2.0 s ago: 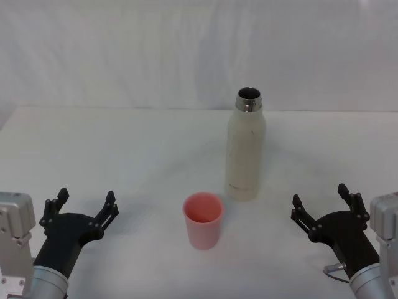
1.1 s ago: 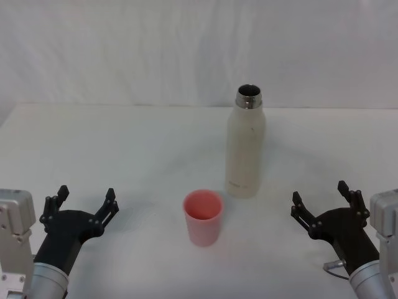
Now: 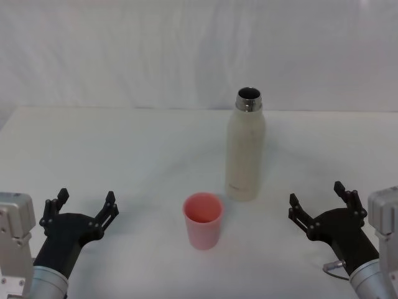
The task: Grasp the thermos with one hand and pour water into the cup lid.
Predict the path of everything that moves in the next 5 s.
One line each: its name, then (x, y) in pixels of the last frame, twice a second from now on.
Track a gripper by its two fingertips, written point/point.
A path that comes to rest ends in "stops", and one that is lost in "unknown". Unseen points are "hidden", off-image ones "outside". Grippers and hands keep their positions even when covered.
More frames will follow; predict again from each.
robot's right gripper: (294, 196)/(337, 186) (276, 187)/(316, 174) (259, 175)/(296, 162) (248, 165)/(284, 152) (241, 158)/(276, 146) (238, 156)/(273, 144) (232, 155)/(267, 143) (231, 153)/(266, 141) (230, 151)/(265, 141) stops

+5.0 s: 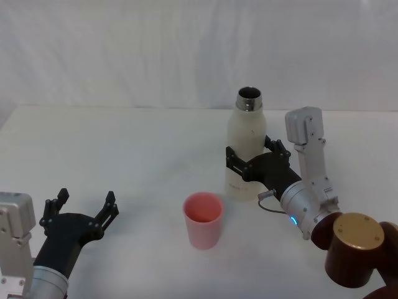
cream thermos bottle: (245, 146) (245, 146) (255, 142) (271, 139) (279, 144) (276, 149) (270, 156) (267, 163) (266, 169) (269, 170) (270, 170)
robot's right gripper: (230, 150)/(264, 140) (230, 150)/(264, 141) (238, 146)/(273, 135) (262, 143)/(298, 125) (268, 159)/(301, 132) (262, 172)/(291, 141) (262, 176)/(286, 142) (263, 182)/(284, 148) (259, 188)/(277, 154) (261, 190)/(275, 155) (262, 190)/(275, 156)

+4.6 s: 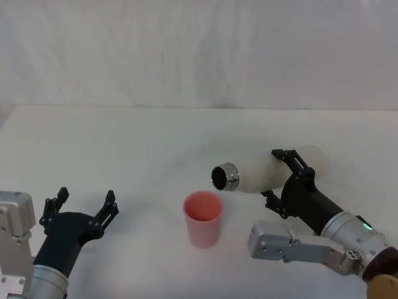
cream thermos bottle: (270, 170) (270, 171) (270, 171) (270, 171) (270, 169) (270, 166) (269, 164) (268, 163) (269, 161) stops
robot's right gripper: (261, 190)/(275, 155) (263, 191)/(275, 156) (263, 192)/(273, 157) (262, 192)/(269, 157) (264, 190)/(269, 156) (263, 189)/(267, 155) (261, 186)/(265, 152) (262, 185)/(265, 151) stops

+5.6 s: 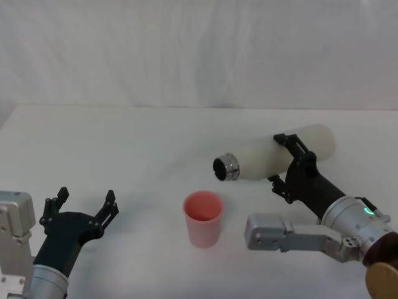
cream thermos bottle: (276, 153) (280, 148) (284, 143) (285, 139) (274, 143) (264, 146) (256, 149) stops
robot's right gripper: (267, 174)/(278, 140) (277, 158)/(303, 125) (277, 153)/(310, 128) (270, 150)/(305, 133) (255, 152)/(289, 141) (242, 154)/(274, 145) (240, 154)/(273, 144) (240, 153)/(274, 143) (240, 153)/(275, 143) (243, 154)/(278, 143) (253, 156)/(289, 146)

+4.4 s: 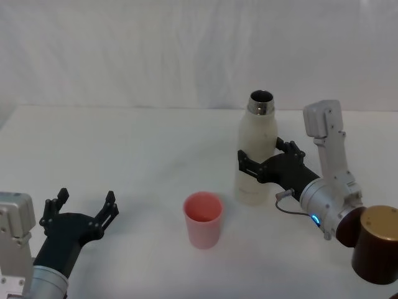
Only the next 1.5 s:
robot's right gripper: (242, 154)/(277, 143) (251, 154)/(287, 143) (264, 175)/(299, 163) (256, 199)/(292, 182)

